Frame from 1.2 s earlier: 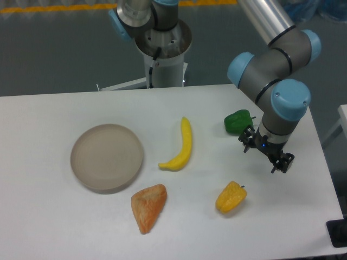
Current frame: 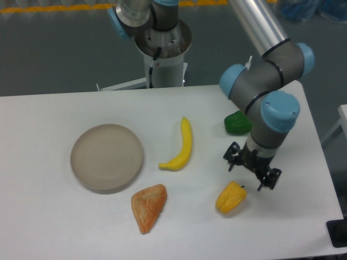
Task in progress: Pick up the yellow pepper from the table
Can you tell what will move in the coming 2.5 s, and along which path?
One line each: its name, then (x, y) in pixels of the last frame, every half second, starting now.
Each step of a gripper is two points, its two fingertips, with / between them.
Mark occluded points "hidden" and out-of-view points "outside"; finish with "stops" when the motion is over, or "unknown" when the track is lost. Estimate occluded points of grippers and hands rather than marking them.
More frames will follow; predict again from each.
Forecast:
yellow pepper: (231, 197) (231, 197) (231, 197) (231, 197) (243, 185) (260, 168)
robot gripper: (230, 171)/(259, 190) (223, 180)/(251, 199) (218, 188)/(244, 206) (222, 189)/(243, 203) (234, 178)/(255, 190) (251, 160)/(272, 172)

